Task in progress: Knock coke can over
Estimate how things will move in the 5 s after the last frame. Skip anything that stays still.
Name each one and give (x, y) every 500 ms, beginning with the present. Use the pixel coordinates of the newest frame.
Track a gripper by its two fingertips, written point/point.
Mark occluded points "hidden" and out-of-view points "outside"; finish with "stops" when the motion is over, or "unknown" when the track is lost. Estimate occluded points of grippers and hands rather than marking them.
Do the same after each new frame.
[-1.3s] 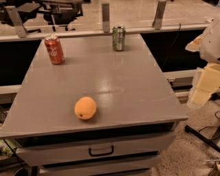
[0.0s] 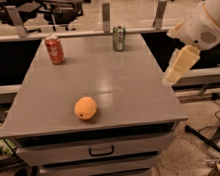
robot gripper: (167, 84)/(166, 76) (146, 71)/(146, 64) (127, 63)/(127, 55) (108, 56)/(109, 49) (92, 51)/(93, 45) (79, 49)/(80, 42) (67, 51)/(69, 44) (60, 53)/(62, 45) (54, 54)/(56, 46) (48, 55)/(50, 46) (43, 56)/(44, 46)

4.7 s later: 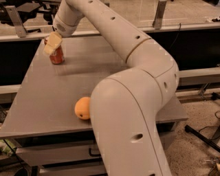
red coke can: (55, 50) (55, 50) (55, 50) (55, 49) (58, 46) (69, 43) (78, 45) (81, 50) (84, 54) (85, 58) (81, 65)
robot gripper: (46, 55)/(47, 46) (43, 56)/(44, 47) (42, 57)/(45, 48) (47, 54)/(49, 48) (53, 50)/(54, 45) (65, 48)/(66, 43) (75, 51)/(76, 45) (80, 56)/(80, 50) (83, 60)/(82, 53) (85, 63)/(83, 57) (88, 67)/(85, 59)

